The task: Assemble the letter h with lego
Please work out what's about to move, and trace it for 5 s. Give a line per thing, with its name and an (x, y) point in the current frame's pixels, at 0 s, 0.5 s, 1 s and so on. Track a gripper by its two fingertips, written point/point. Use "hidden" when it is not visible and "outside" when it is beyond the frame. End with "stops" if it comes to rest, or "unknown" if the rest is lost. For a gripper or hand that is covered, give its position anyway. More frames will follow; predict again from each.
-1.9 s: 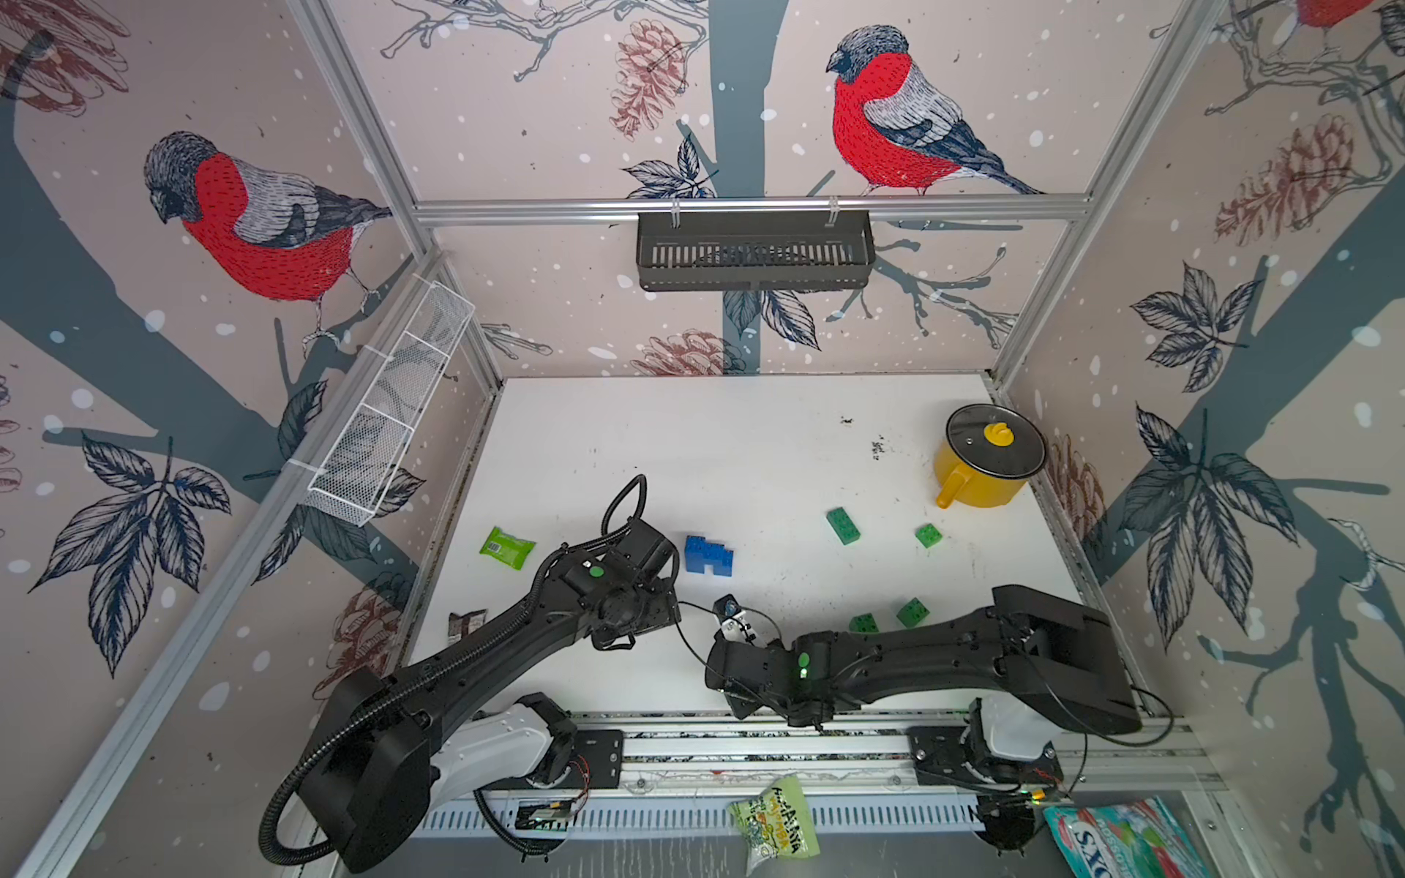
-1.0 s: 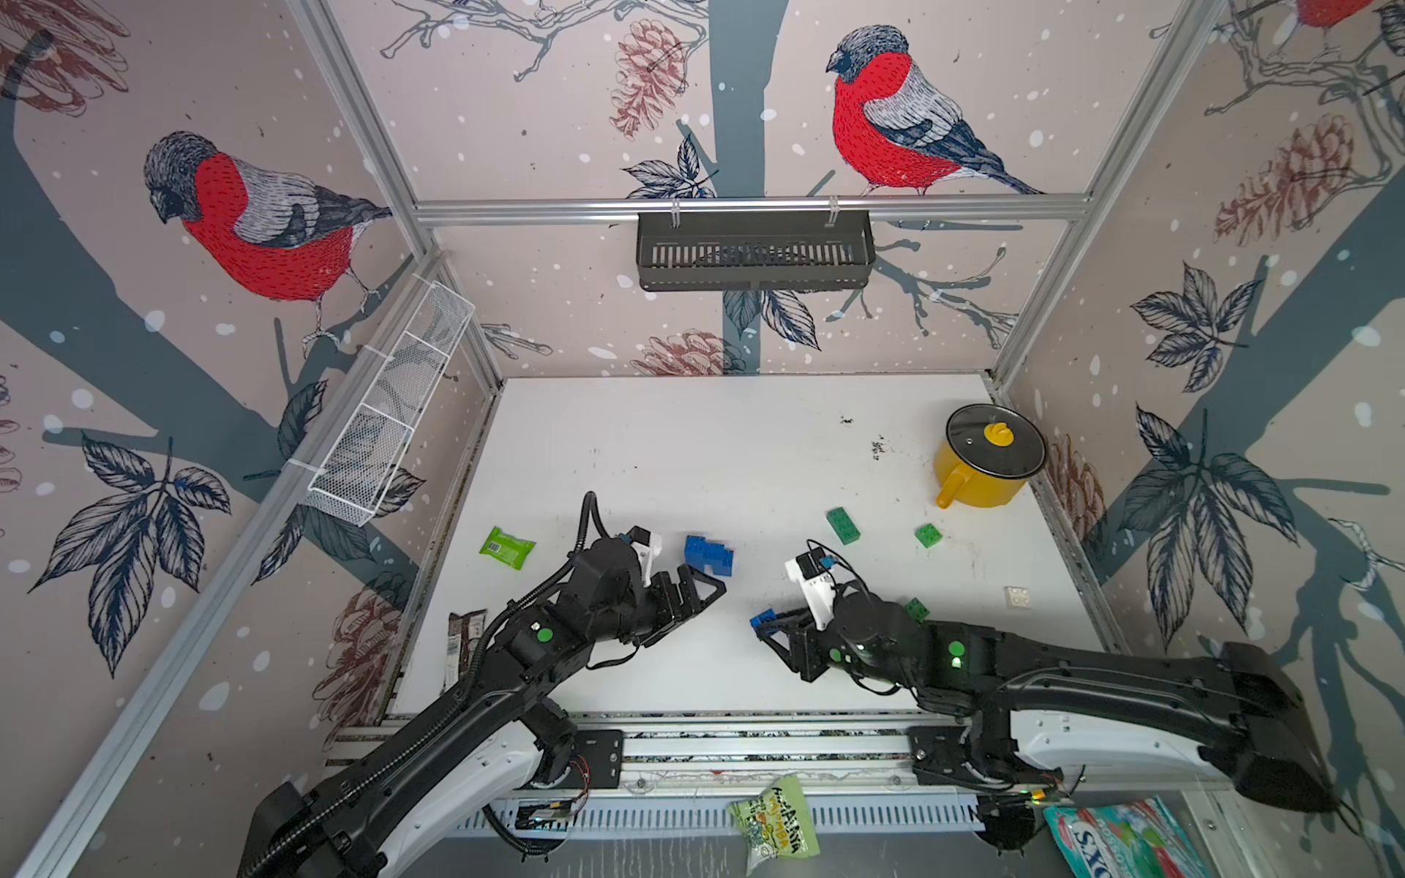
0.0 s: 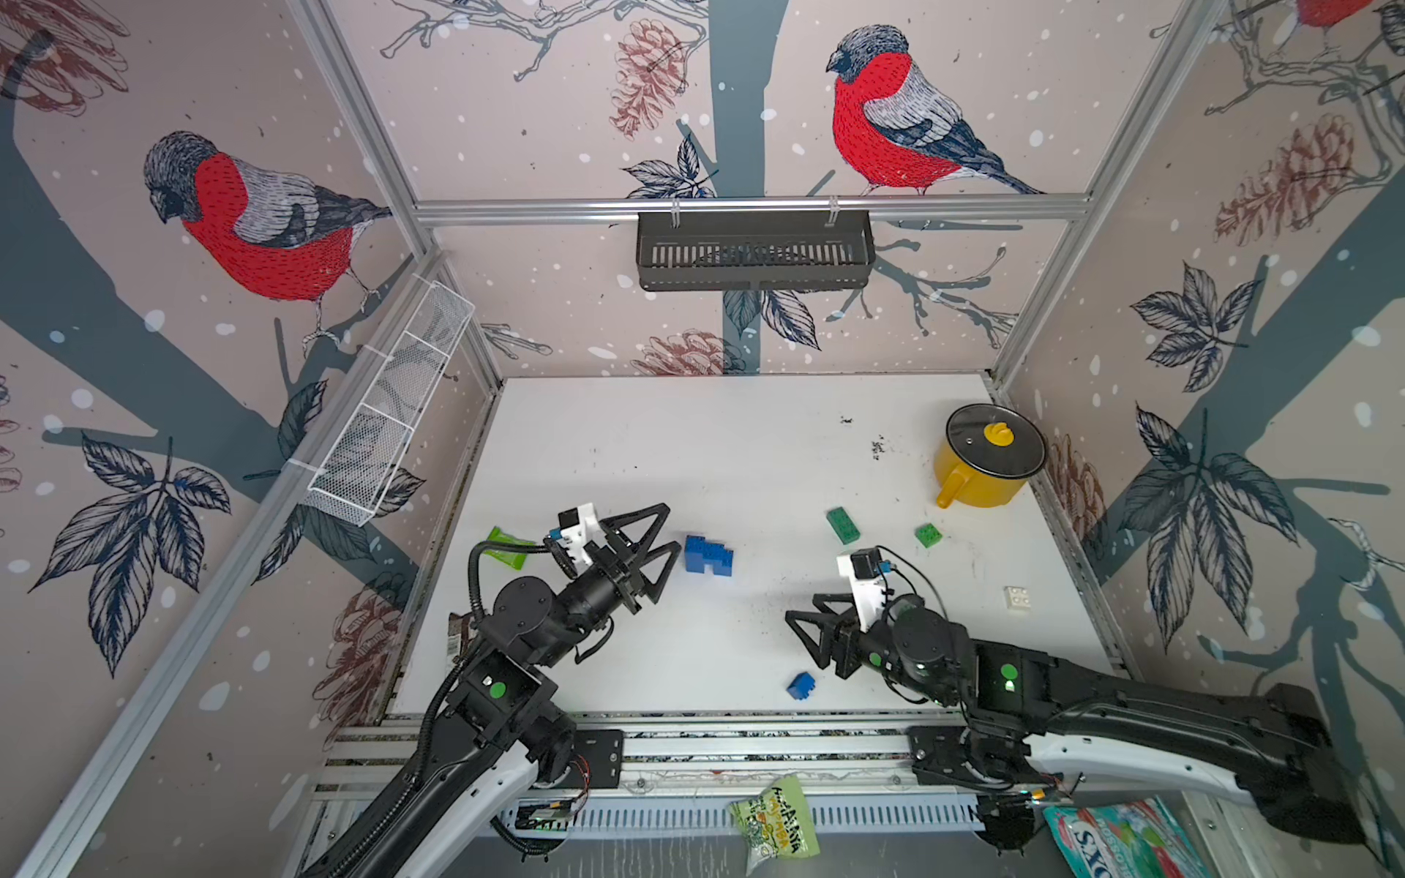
small blue lego brick: (801, 685) hidden hidden hidden hidden hidden (799, 615) (806, 581) (810, 583) (811, 588) (810, 599)
robot's left gripper: (680, 544)/(670, 509) (661, 569)/(693, 537) (654, 588)/(691, 561) (654, 592)/(690, 565) (655, 592)/(691, 565) (656, 594)/(693, 567) (691, 581)/(714, 548) (761, 572)/(771, 529) (785, 587)/(794, 544) (798, 601)/(811, 566) (808, 610)/(818, 583)
robot's right gripper: (786, 616)/(812, 600) (791, 699)/(833, 679) (796, 694)/(832, 674) (796, 703)/(823, 683) (796, 701)/(815, 686) (794, 694)/(811, 681) (790, 609)/(804, 599) (791, 582)/(802, 568) (797, 594)/(805, 575) (798, 600)/(805, 578) (799, 613)/(804, 589)

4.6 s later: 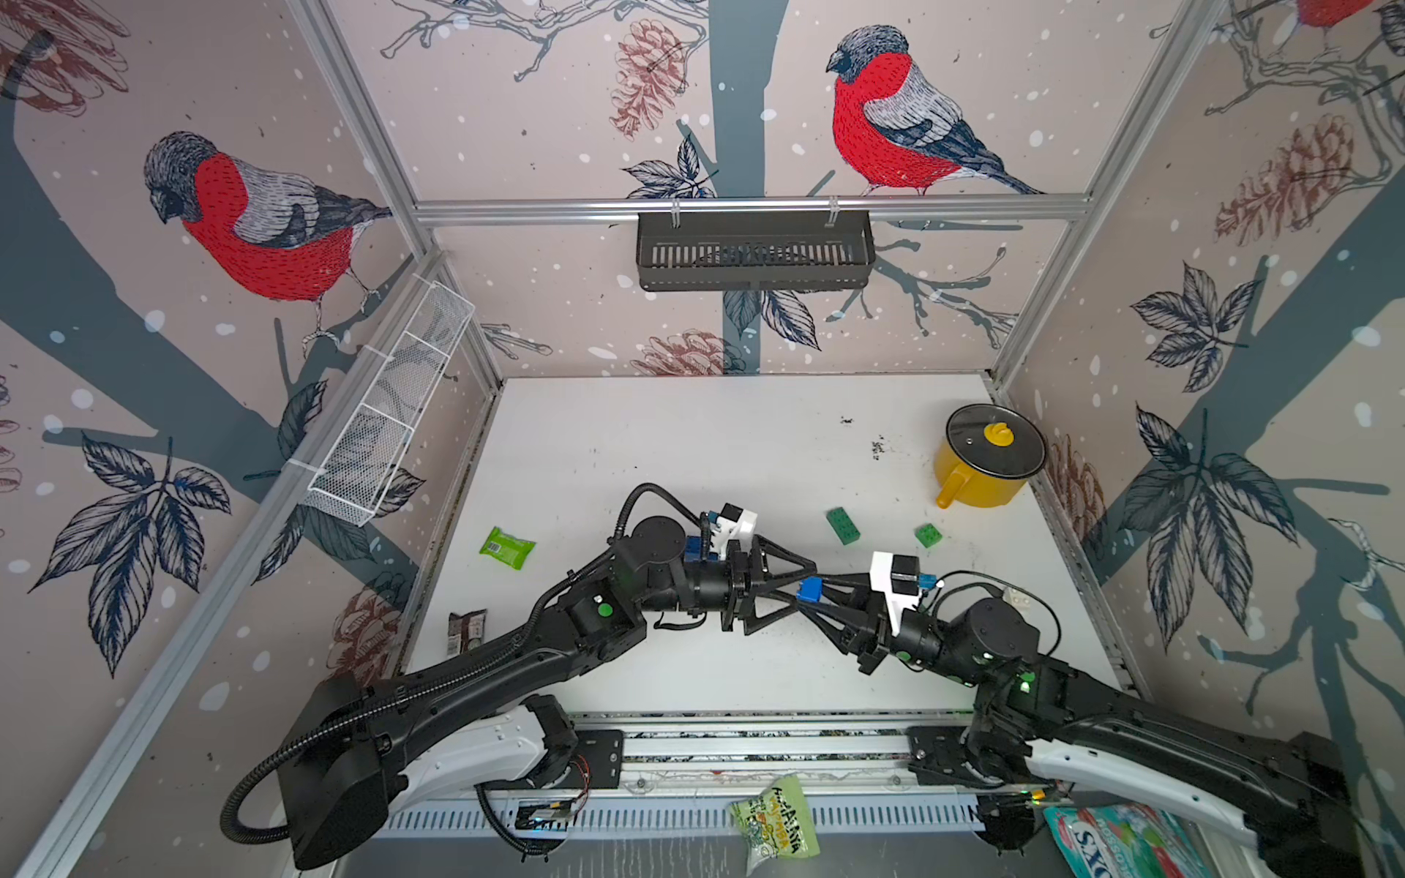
small blue lego brick: (810, 588) (810, 601) (812, 621) (816, 622) (820, 623) (823, 623) (823, 622) (762, 578) hidden hidden hidden
robot's left gripper: (802, 603)/(815, 571) (812, 611)/(822, 586) (811, 625)/(821, 605) (813, 630)/(821, 617) (821, 639)/(829, 628) (823, 637)/(830, 627) (822, 632)/(829, 623) (762, 574)/(775, 567) (672, 546)/(693, 544) (668, 536)/(687, 539) (680, 535)/(700, 537)
robot's right gripper: (798, 601)/(804, 579) (801, 615)/(805, 590) (803, 634)/(803, 607) (806, 642)/(804, 613) (812, 641)/(811, 612) (815, 640)/(813, 611) (814, 655)/(813, 586) (851, 582)/(873, 528) (836, 555)/(875, 525) (816, 567)/(856, 534) (807, 576)/(846, 540)

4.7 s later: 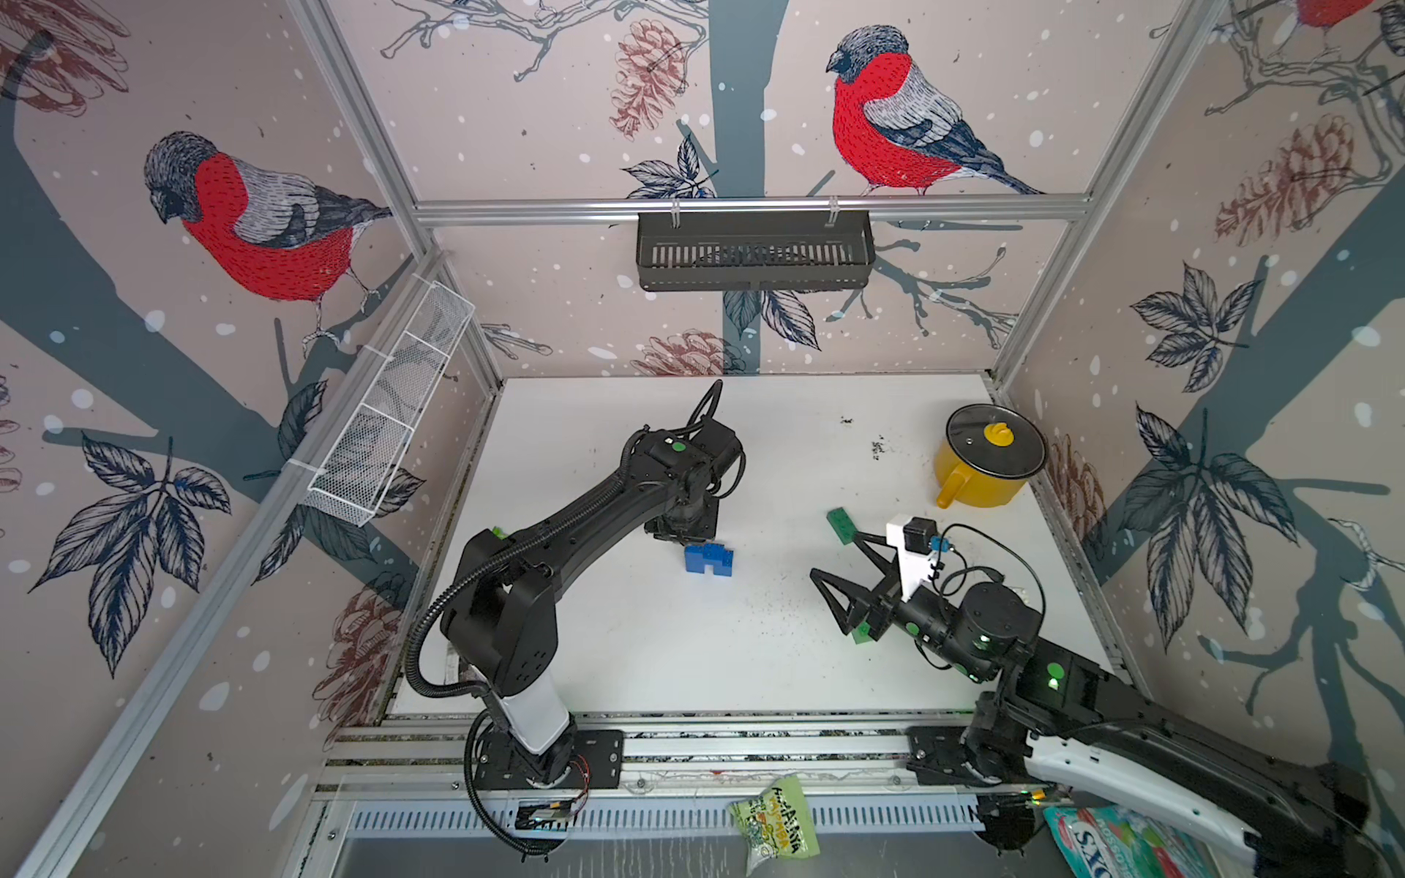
robot's left gripper: (674, 534)/(693, 536) (681, 538)/(700, 540) (684, 539)/(702, 542) (685, 541)/(704, 544) (685, 543)/(704, 546) (685, 550)/(703, 553) (686, 549)/(704, 552) (687, 545)/(706, 548) (686, 530)/(717, 535) (673, 517)/(732, 524) (658, 546)/(714, 547)
robot's right gripper: (812, 571)/(851, 536) (804, 581)/(843, 544) (800, 588)/(838, 549) (797, 593)/(835, 551) (794, 595)/(832, 553) (791, 597)/(830, 554) stops

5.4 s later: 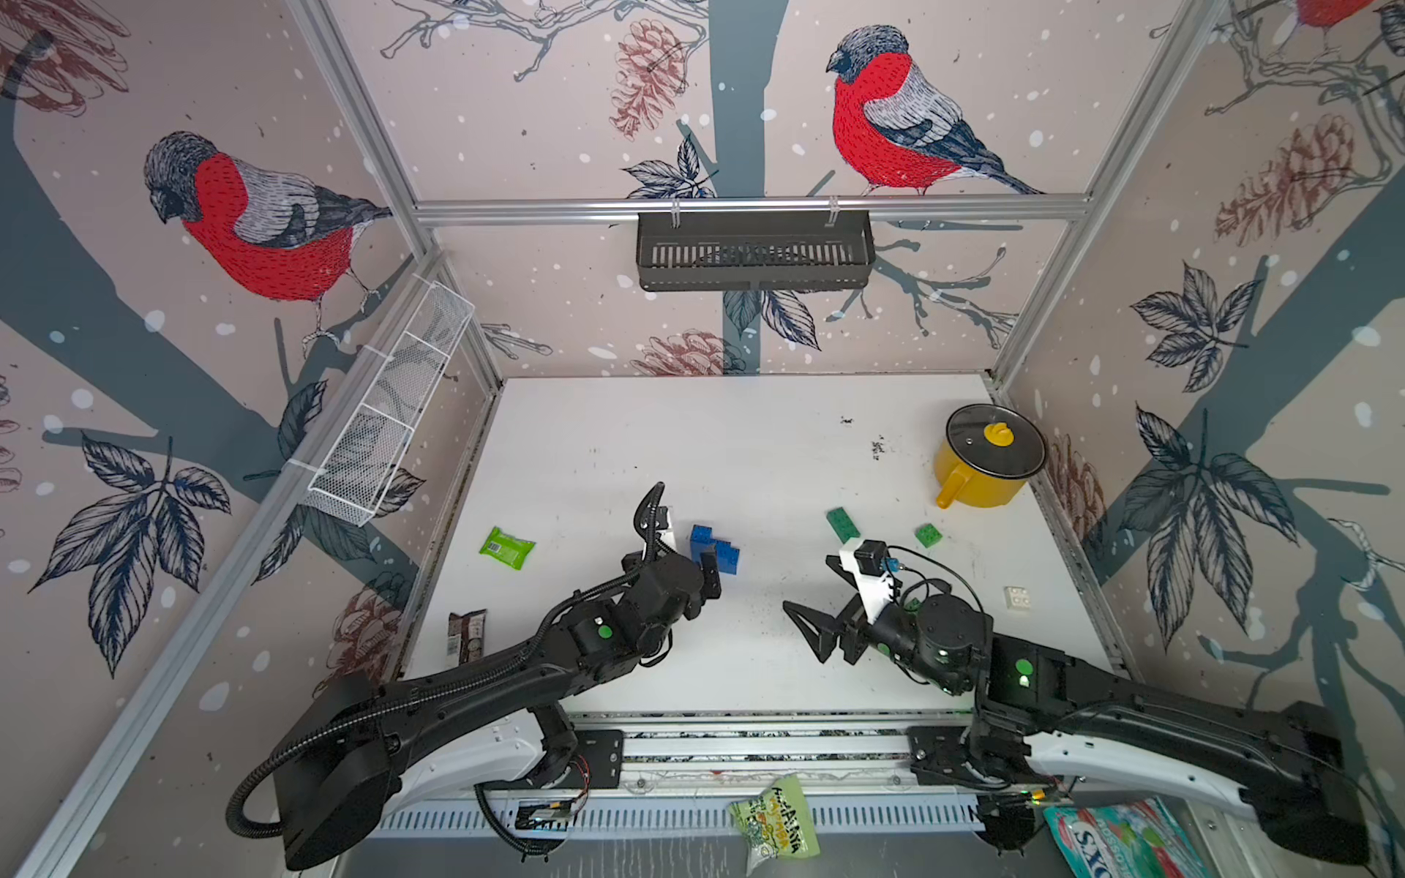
robot's left gripper: (660, 549)/(714, 548) (664, 560)/(715, 564) (669, 565)/(719, 575) (674, 560)/(718, 570) (680, 550)/(720, 556) (688, 541)/(721, 547) stops

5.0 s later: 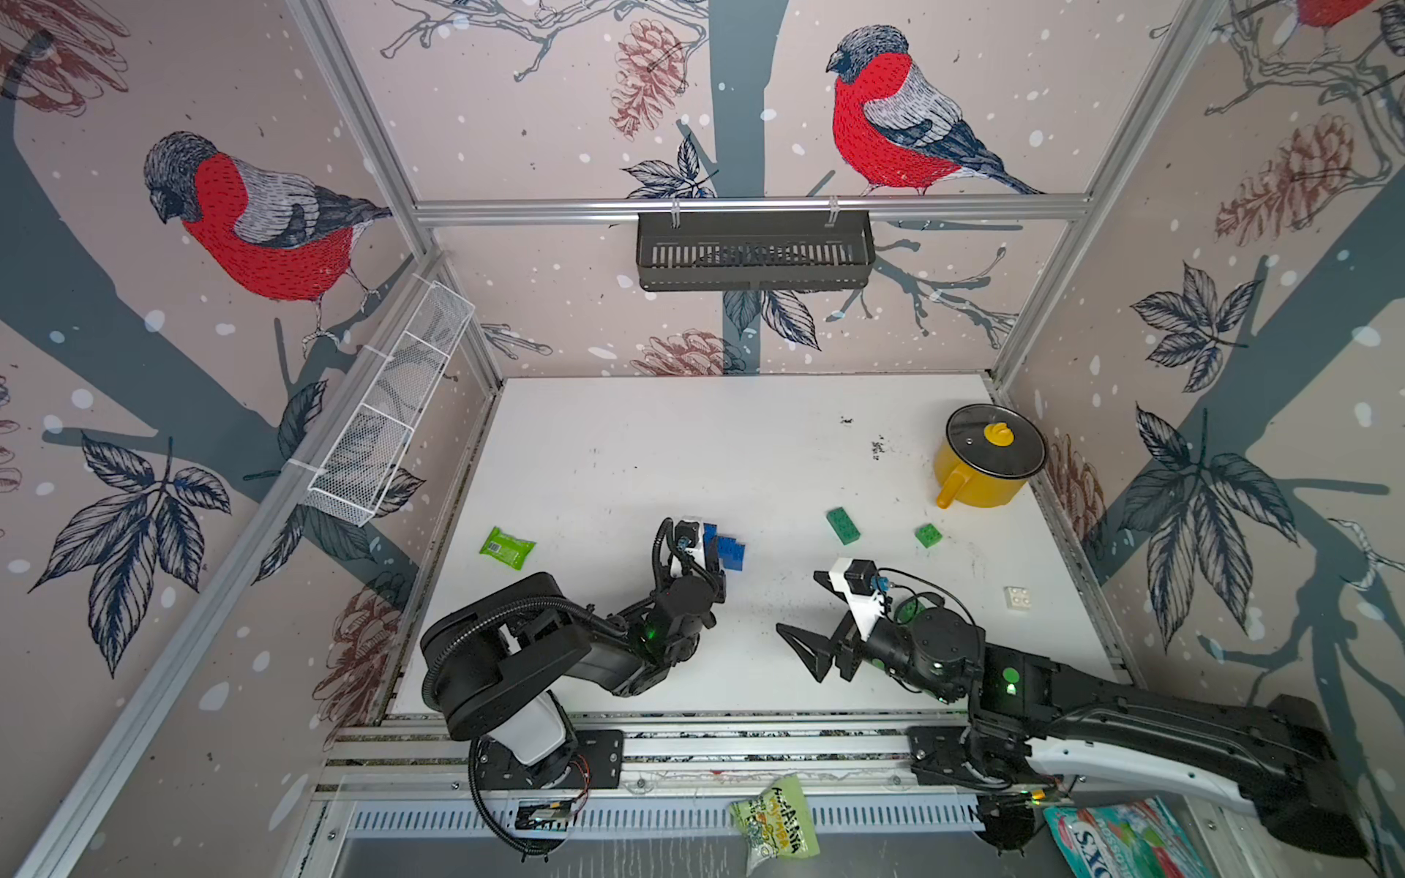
small blue lego brick: (707, 533) (704, 531) (700, 529) (694, 538) (683, 562) hidden hidden hidden (665, 588) stops
blue lego arch assembly: (720, 553) (717, 553) (713, 553) (707, 566) (694, 597) (686, 614) (681, 622) stops
robot's left gripper: (696, 537)/(715, 539) (693, 535)/(712, 538) (689, 533)/(708, 536) (682, 542)/(701, 544) (669, 564)/(689, 567) (665, 576)/(684, 579) (658, 578)/(679, 580) (652, 568)/(682, 571) (597, 502)/(661, 492) (578, 505)/(643, 500) (585, 503)/(647, 499)
robot's right gripper: (778, 626)/(813, 577) (779, 626)/(814, 576) (779, 625)/(814, 575) (779, 627)/(813, 577) (777, 631)/(811, 580) (774, 637)/(808, 586) (772, 641)/(805, 589) (773, 639)/(807, 589) (817, 573)/(864, 570) (819, 612)/(869, 609) (836, 618)/(874, 616)

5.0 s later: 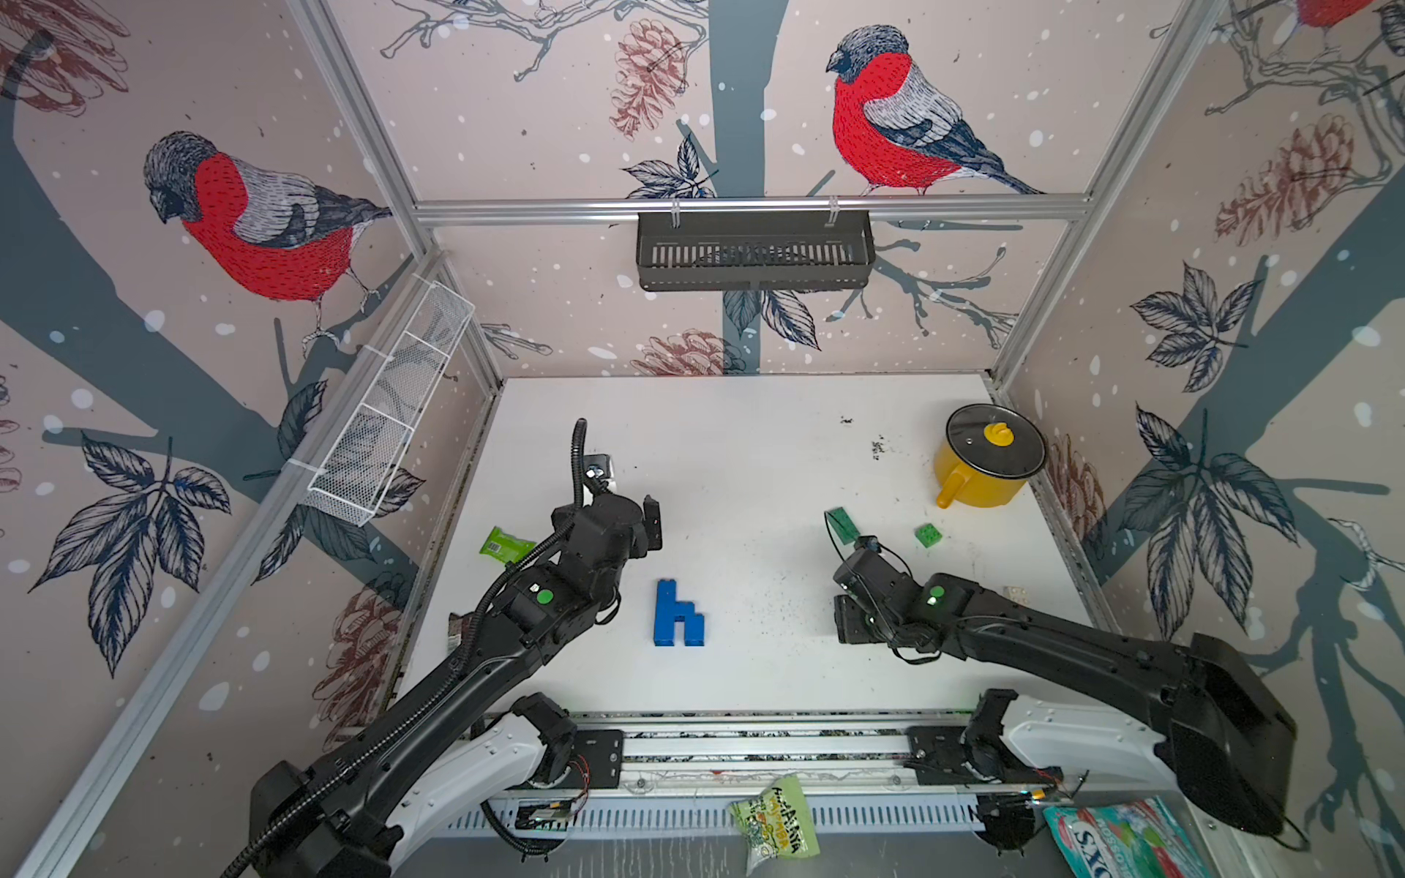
robot's right gripper: (836, 618)/(874, 616) (844, 622)/(873, 621) (846, 623)/(865, 622) (806, 587)/(824, 586) (788, 576)/(817, 575) (774, 553)/(829, 553) (870, 561)/(925, 578) (871, 583)/(927, 601) (855, 599)/(903, 613) (877, 603)/(904, 612) (876, 602)/(895, 606)

